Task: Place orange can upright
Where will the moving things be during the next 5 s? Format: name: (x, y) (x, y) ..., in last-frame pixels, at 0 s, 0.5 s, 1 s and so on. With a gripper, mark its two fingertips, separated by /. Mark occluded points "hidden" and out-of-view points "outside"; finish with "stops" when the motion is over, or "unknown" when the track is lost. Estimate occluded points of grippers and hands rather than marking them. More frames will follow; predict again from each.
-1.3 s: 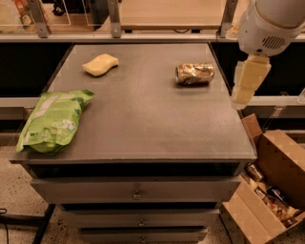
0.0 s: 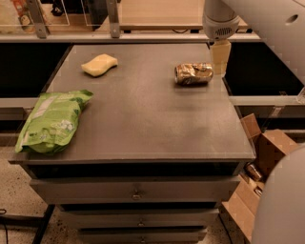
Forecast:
orange can: (193, 74) (193, 74) (193, 74) (193, 74) (193, 74) (193, 74) (194, 76) (194, 76) (194, 76) (196, 72) (200, 58)
robot gripper: (218, 76)/(212, 45) (216, 80)/(208, 49) (209, 85)/(200, 53) (202, 88)/(194, 56) (196, 90)/(189, 58) (189, 90)/(184, 63) (187, 87)/(183, 67) (187, 87)/(182, 68) (187, 87)/(182, 68) (187, 82)/(183, 63) (189, 66)/(186, 47)

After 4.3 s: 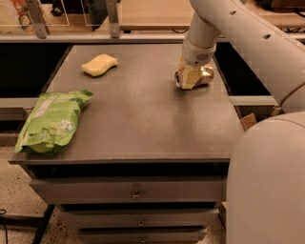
orange can: (194, 77) (199, 62) (198, 57) (196, 57) (192, 59) (195, 60) (199, 61) (195, 64) (195, 66) (195, 68) (198, 71)
robot gripper: (187, 87)/(182, 68) (188, 71)/(185, 52) (187, 66)/(185, 47) (183, 64)/(184, 45) (178, 61)/(184, 42) (182, 60)/(189, 42) (186, 59)/(194, 42) (187, 58)/(194, 44) (190, 57)/(196, 47) (193, 58)/(199, 48) (196, 62)/(201, 51)

